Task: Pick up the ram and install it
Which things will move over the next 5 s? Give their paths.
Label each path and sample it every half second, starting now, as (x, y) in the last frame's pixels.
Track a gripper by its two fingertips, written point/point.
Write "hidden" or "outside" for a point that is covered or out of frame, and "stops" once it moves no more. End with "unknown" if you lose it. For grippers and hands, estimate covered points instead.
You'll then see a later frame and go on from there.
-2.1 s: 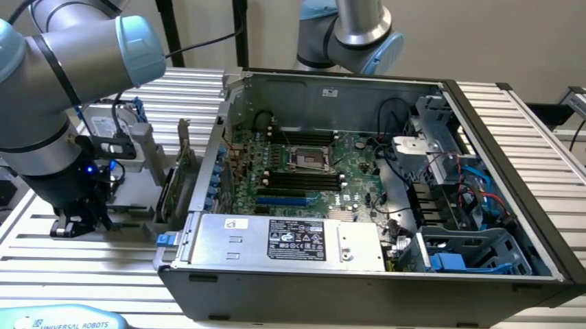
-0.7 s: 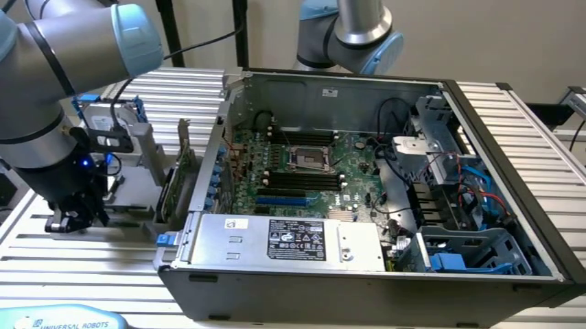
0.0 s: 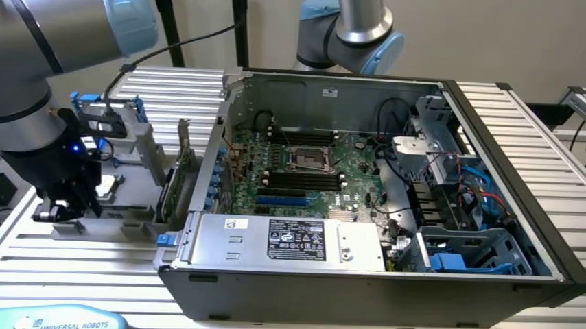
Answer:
green RAM stick: (88, 217) (83, 208) (79, 198) (78, 187) (82, 176) (90, 165) (99, 155) (113, 146) (128, 139) (146, 135) (166, 134)
gripper: (94, 214)/(93, 216) (88, 205)/(87, 207) (83, 196)/(82, 198) (81, 186)/(80, 188) (84, 176)/(83, 178) (93, 164)/(92, 166) (105, 154)/(104, 156) (120, 143)/(119, 145) (136, 136)/(135, 138) (155, 132)/(154, 134) (174, 132)/(173, 134)

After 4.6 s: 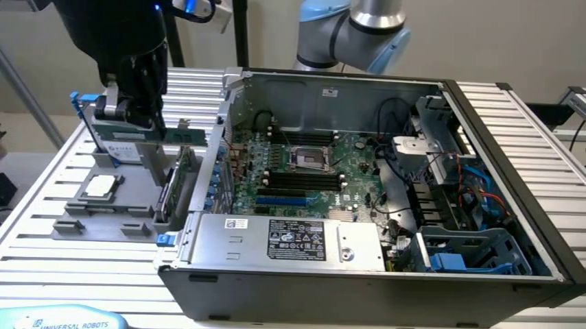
green RAM stick: (150, 134) (170, 134) (190, 134) (208, 135) (226, 135) (244, 135) (262, 135) (276, 133) (287, 131) (296, 129) (299, 127)
gripper: (158, 132)/(158, 134) (177, 132)/(177, 134) (196, 132)/(196, 134) (215, 132)/(215, 134) (234, 133)/(233, 134) (252, 133)/(252, 134) (270, 133)/(270, 135) (285, 132)/(285, 134) (294, 130)/(294, 131) (301, 127)/(301, 128) (304, 124)/(304, 126)

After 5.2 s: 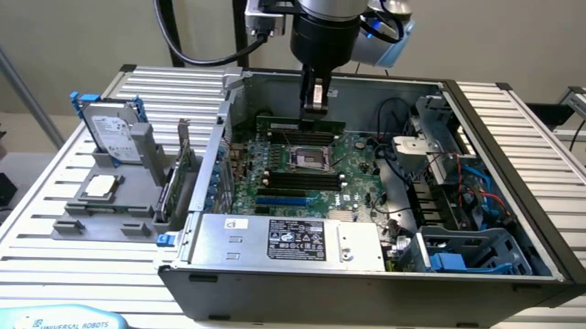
green RAM stick: (300, 126) (301, 126) (302, 127) (303, 127) (304, 128) (306, 129) (307, 131) (308, 133) (310, 136) (312, 140) (312, 143)
gripper: (305, 124)/(305, 126) (308, 125)/(308, 127) (308, 125)/(308, 127) (308, 125)/(308, 127) (308, 125)/(308, 127) (308, 125)/(308, 127) (308, 126)/(308, 127) (311, 130)/(311, 132) (314, 135)/(314, 136) (316, 139)/(316, 141) (316, 143)/(316, 144)

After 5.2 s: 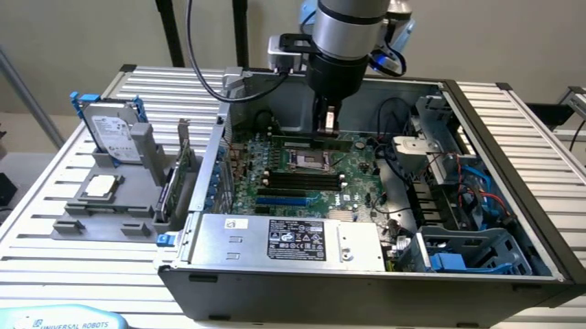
green RAM stick: (312, 144) (311, 147) (311, 150) (310, 152) (309, 155) (308, 159) (307, 163) (307, 166) (306, 169) (305, 172) (305, 175)
gripper: (315, 143)/(315, 145) (314, 143)/(314, 145) (314, 146)/(314, 148) (313, 150)/(313, 152) (313, 154)/(313, 156) (312, 158)/(312, 159) (312, 161)/(312, 162) (311, 164)/(311, 166) (310, 167)/(310, 169) (308, 170)/(308, 172) (308, 174)/(308, 175)

